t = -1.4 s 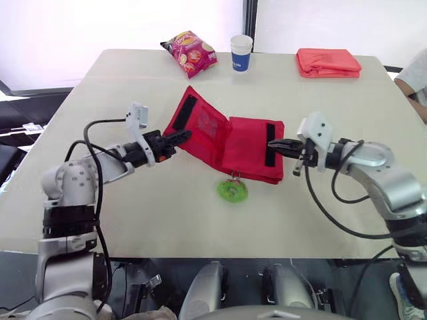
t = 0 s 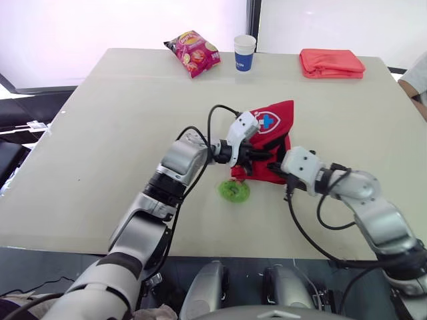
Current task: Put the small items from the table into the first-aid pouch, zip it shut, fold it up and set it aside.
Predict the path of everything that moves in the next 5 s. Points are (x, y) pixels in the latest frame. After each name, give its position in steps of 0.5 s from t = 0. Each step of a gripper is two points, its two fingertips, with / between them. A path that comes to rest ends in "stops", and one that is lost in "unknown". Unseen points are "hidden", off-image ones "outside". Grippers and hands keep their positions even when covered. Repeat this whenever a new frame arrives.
red first-aid pouch: (263, 143) (270, 143) (269, 144) (269, 146) (272, 147) (265, 147) (264, 147) (265, 147) (331, 142) (401, 137) (399, 141)
left gripper: (273, 155)/(272, 157) (289, 129)/(288, 132) (297, 126)/(300, 130) (292, 94)/(295, 96) (295, 147)/(297, 149) (261, 136)/(266, 145) (217, 142)/(229, 163) (207, 149)/(220, 172) (230, 132)/(245, 156) (254, 112)/(271, 137) (251, 114)/(269, 139)
right gripper: (266, 166)/(268, 164) (308, 156)/(309, 154) (327, 155)/(329, 153) (328, 156)/(330, 154) (329, 164)/(332, 162) (311, 153)/(331, 145) (287, 159)/(288, 154) (283, 164)/(281, 161) (338, 157)/(338, 154) (397, 149)/(399, 146) (389, 161)/(397, 155)

